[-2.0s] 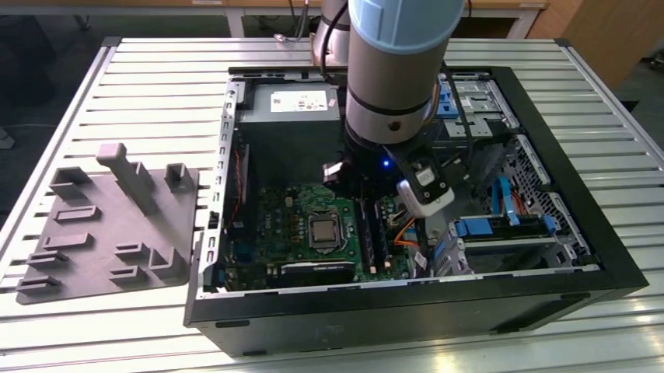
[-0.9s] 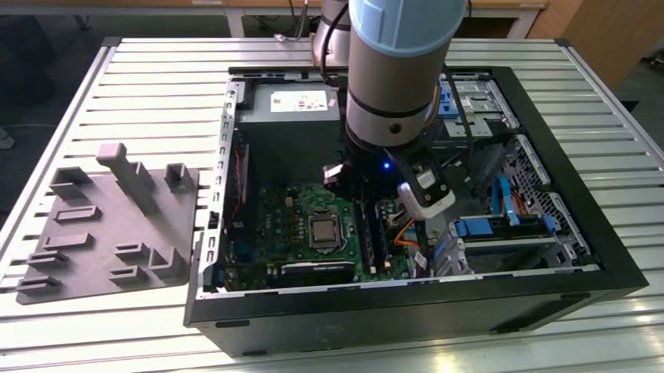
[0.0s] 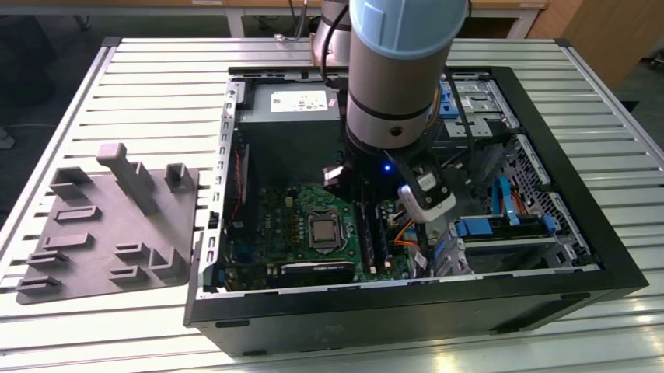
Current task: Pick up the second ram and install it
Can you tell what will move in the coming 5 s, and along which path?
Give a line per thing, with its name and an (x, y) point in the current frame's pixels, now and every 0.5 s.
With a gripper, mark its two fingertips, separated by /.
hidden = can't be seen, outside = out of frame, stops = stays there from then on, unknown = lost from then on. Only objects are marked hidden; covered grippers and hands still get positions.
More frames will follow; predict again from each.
gripper: (370, 213)/(369, 213) (370, 214)/(369, 214) (370, 215)/(370, 215) (370, 217)/(370, 217) (371, 218)/(370, 218) (371, 220)/(370, 220) (372, 224)/(371, 224) (372, 226)/(371, 226) stops

